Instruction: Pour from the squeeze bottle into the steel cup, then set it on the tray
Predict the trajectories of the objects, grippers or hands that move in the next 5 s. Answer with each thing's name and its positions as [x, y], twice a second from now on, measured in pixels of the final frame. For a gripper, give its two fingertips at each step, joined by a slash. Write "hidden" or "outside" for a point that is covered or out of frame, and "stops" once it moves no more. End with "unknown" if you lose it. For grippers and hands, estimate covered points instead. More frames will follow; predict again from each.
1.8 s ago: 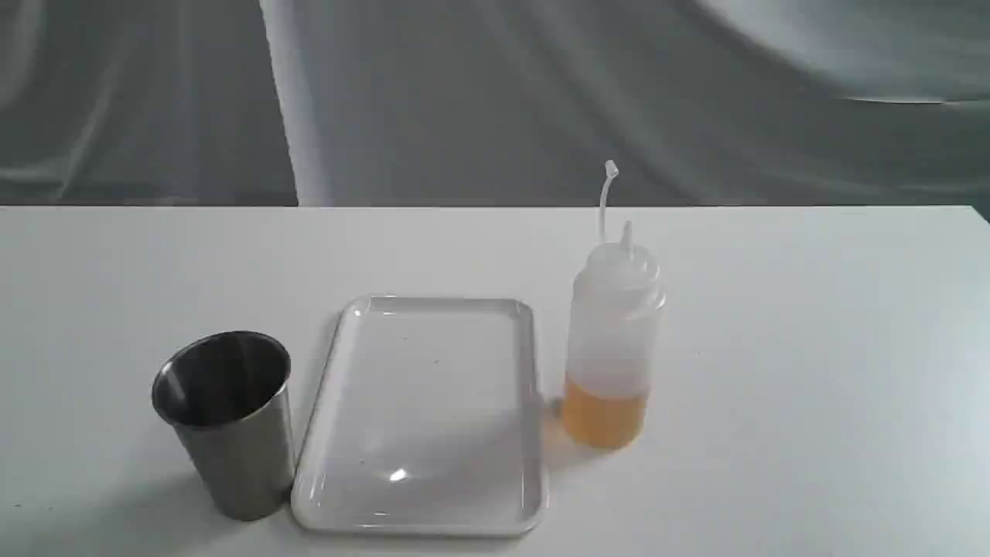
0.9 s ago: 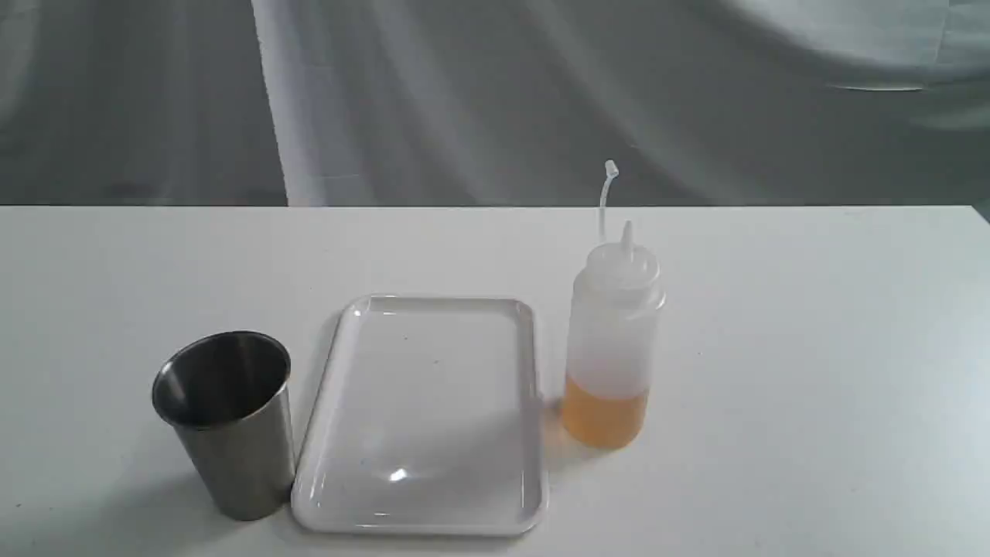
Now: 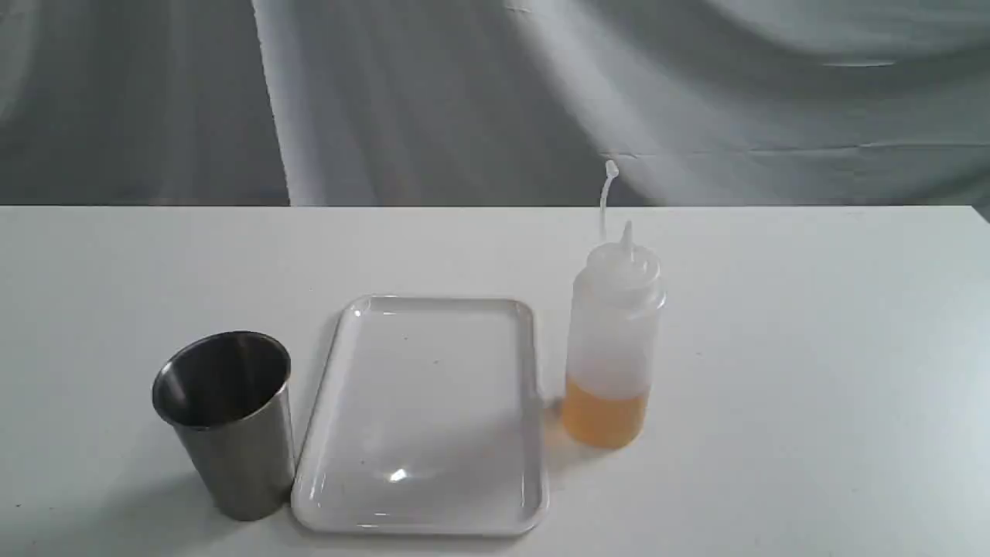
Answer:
robot's right gripper: outside outside outside outside [847, 226]/[847, 226] [680, 378]/[680, 378] [663, 438]/[663, 438] [644, 440]/[694, 423] [607, 456]/[732, 413] [621, 448]/[750, 419] [572, 409]/[692, 387]

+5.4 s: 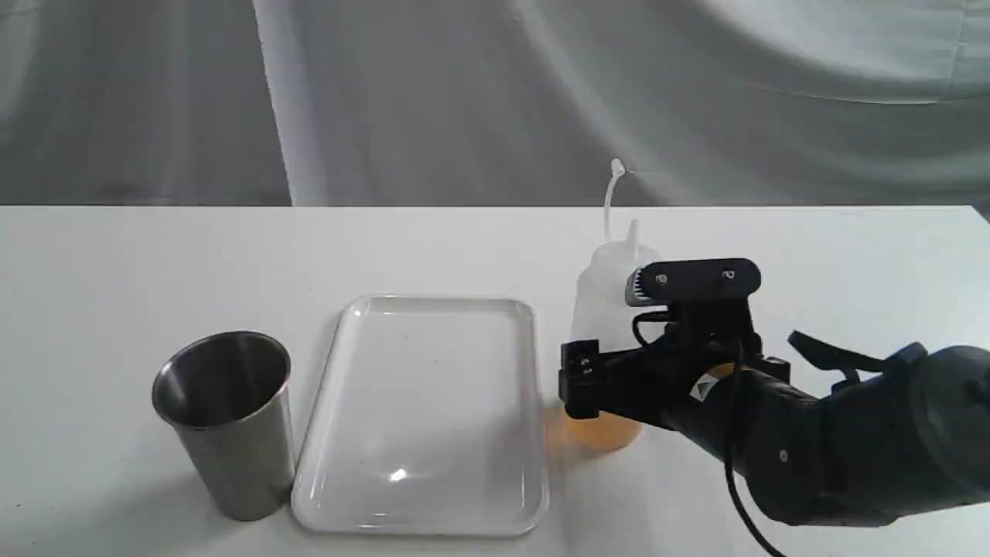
translucent squeeze bottle with amber liquid: [614, 342] [614, 342] [628, 339] [622, 291] [589, 275] [500, 136] [419, 215] [376, 264] [387, 267] [387, 275] [383, 280]
robot's right gripper: [570, 361]/[685, 351] [569, 363]/[684, 354] [588, 364]/[667, 358] [577, 320]/[659, 314] [553, 329]/[631, 283] [474, 205]/[550, 132] [370, 284]/[416, 192] [366, 314]/[401, 223] [420, 321]/[447, 234] [400, 330]/[427, 240] [403, 325]/[428, 234]

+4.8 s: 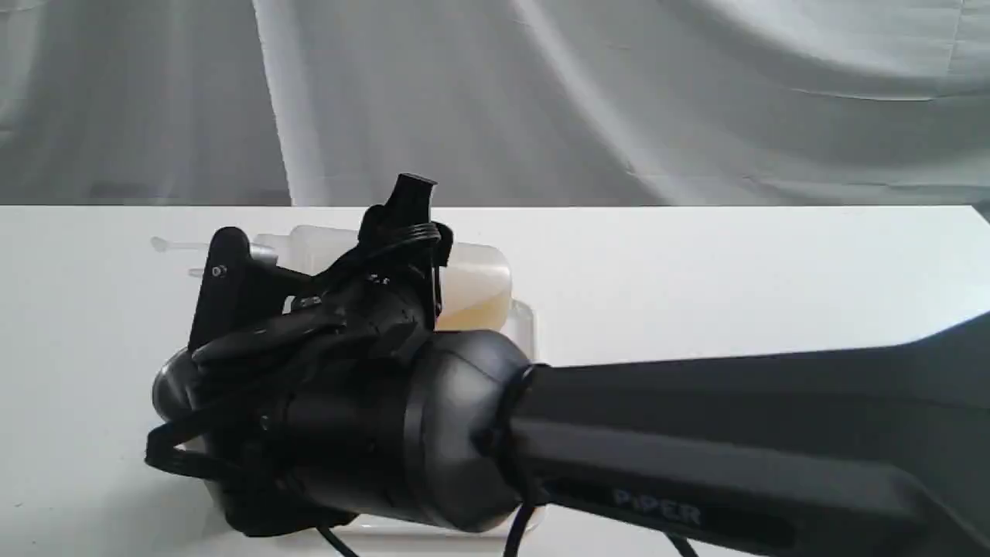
translucent squeeze bottle with amber liquid: [376, 283] [394, 275] [392, 273] [391, 270] [385, 256] [377, 235] [370, 213] [366, 205] stops
robot's right gripper: [395, 328]/[420, 238] [415, 318]/[439, 227] [436, 347]/[445, 257] [426, 318]/[428, 228] [422, 293]/[408, 204] [410, 254]/[377, 167] [411, 247]/[369, 164] [409, 238]/[360, 157] stops

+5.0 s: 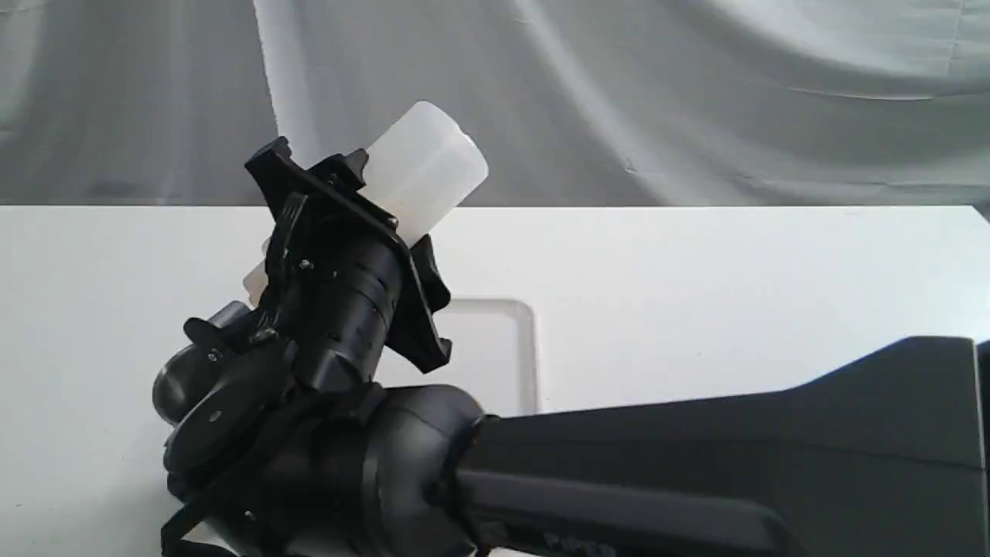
translucent squeeze bottle with amber liquid: [368, 204] [365, 204] [368, 198] [402, 246] [411, 161] [425, 116] [422, 108] [418, 101] [400, 171] [425, 254] [427, 314]
robot's right gripper: [414, 235]/[355, 160] [410, 237]/[359, 158] [401, 239]/[391, 148] [412, 289]/[443, 205] [413, 208]/[471, 123] [410, 190]/[494, 118] [414, 145]/[514, 101] [377, 141]/[473, 115] [371, 240]/[453, 201] [386, 308]/[461, 276] [393, 351]/[464, 320]

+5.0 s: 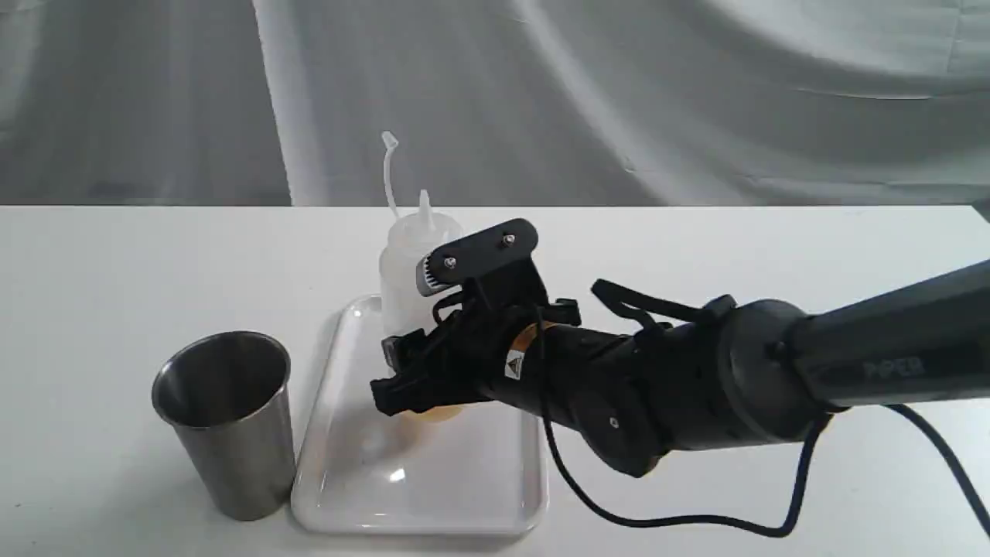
translucent squeeze bottle with amber liquid: [427, 314] [427, 337] stops
robot's right gripper: [393, 351]/[464, 320] [397, 372]/[467, 341] [397, 373]/[467, 341] [374, 360]/[479, 314] [359, 190]/[489, 148] [480, 141]/[636, 89] [716, 240]/[764, 212] [760, 365]/[760, 365] [866, 484]/[866, 484] outside outside

